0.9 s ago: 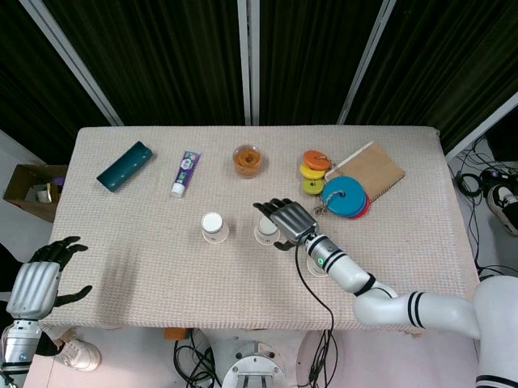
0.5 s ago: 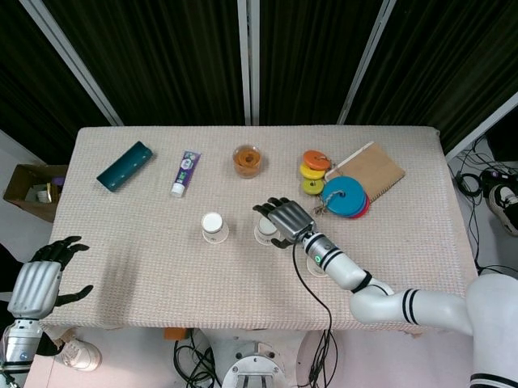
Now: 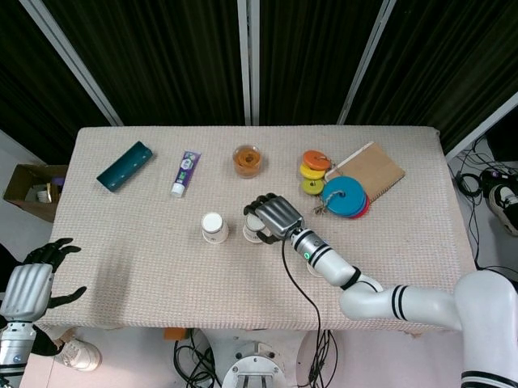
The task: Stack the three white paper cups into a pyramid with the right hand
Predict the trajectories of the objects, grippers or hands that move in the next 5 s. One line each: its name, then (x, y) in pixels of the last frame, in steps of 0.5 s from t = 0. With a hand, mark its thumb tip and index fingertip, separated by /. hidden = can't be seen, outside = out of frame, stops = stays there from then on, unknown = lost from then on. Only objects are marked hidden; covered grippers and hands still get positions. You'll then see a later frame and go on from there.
white paper cup: (255, 228) (240, 228) (233, 229) stops
white paper cup: (321, 262) (321, 262) (321, 262) (321, 262) (321, 262) (321, 262) (320, 261) (292, 246) (232, 225) (215, 219) (215, 218)
right robot hand: (258, 233)/(244, 213) (242, 234)/(229, 214) (235, 237)/(218, 212) (249, 240)/(227, 204) (319, 267)/(300, 226) (332, 271)/(313, 238) (328, 269)/(312, 245) (299, 253)/(284, 234) (239, 231)/(222, 211) (220, 224)/(203, 204) (219, 223)/(202, 203)

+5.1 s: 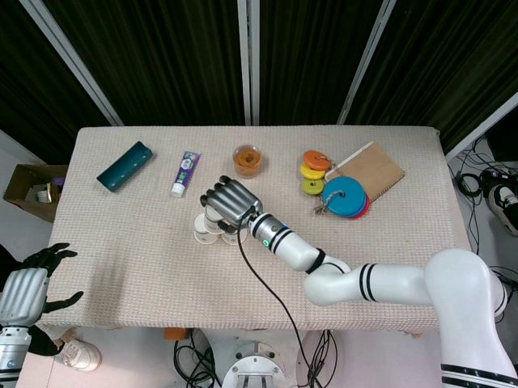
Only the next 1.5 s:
right robot hand: (219, 223)/(202, 203) (218, 223)/(197, 200) (226, 221)/(197, 187) (336, 213)/(327, 171)

